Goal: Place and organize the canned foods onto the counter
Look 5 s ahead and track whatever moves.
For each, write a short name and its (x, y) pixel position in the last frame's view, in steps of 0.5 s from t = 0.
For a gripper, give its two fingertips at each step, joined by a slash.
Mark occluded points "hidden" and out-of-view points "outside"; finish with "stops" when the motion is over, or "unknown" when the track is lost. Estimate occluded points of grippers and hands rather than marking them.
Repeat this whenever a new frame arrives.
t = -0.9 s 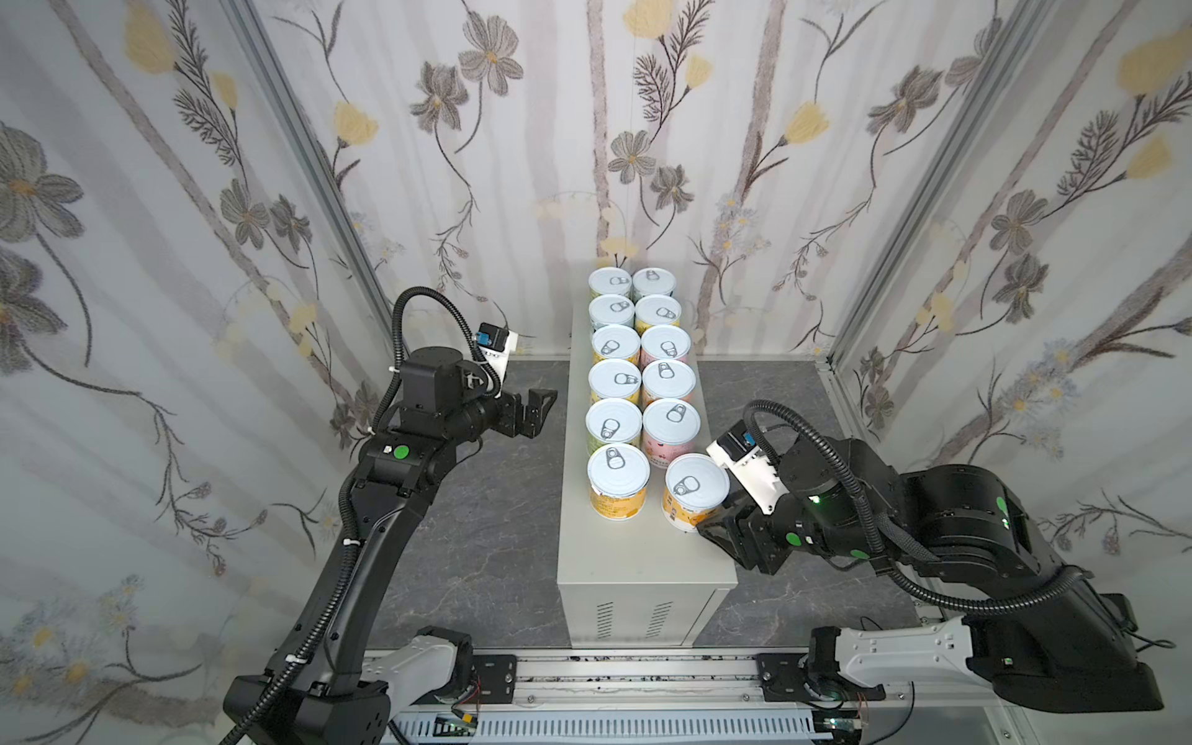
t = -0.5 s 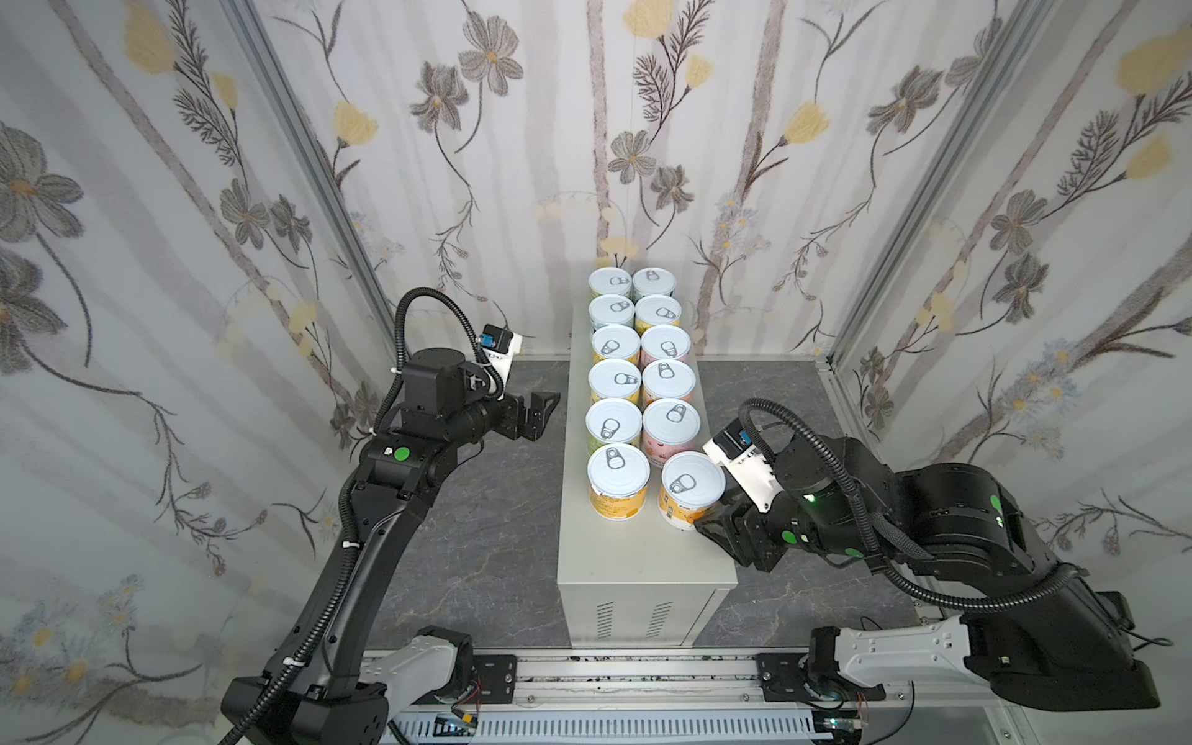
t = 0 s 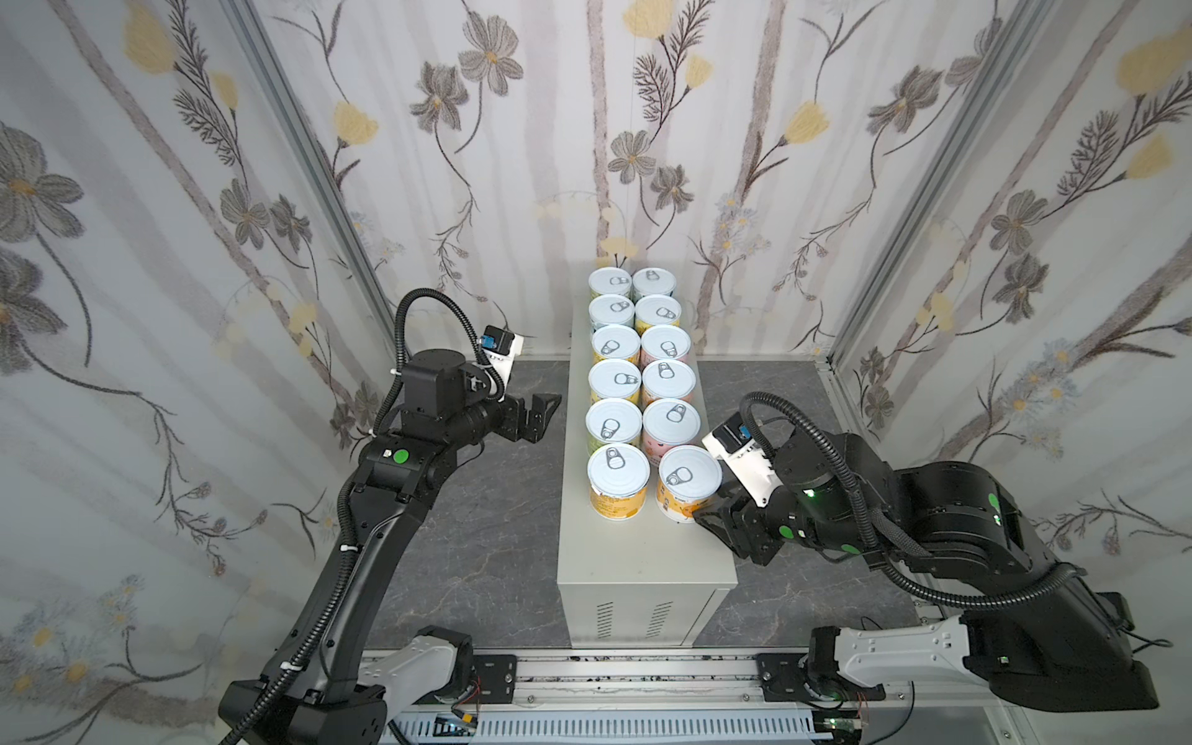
robot's left gripper: (512, 377)/(560, 398) (512, 382)/(560, 403) (513, 384)/(562, 406) (522, 398)/(566, 436) (495, 406)/(544, 458) (446, 322)/(513, 336) (418, 419)/(471, 409) (424, 451)/(471, 438) (432, 460)/(477, 447) (441, 457)/(486, 448) (444, 454)/(489, 445)
robot's right gripper: (695, 515)/(718, 492) (692, 512)/(715, 489) (684, 514)/(705, 491) (682, 512)/(711, 483) (704, 496)/(740, 455) (739, 362)/(804, 342) (758, 419)/(807, 418) (755, 460)/(802, 463) (760, 446)/(809, 449) (769, 456)/(817, 461) (774, 450)/(822, 457)

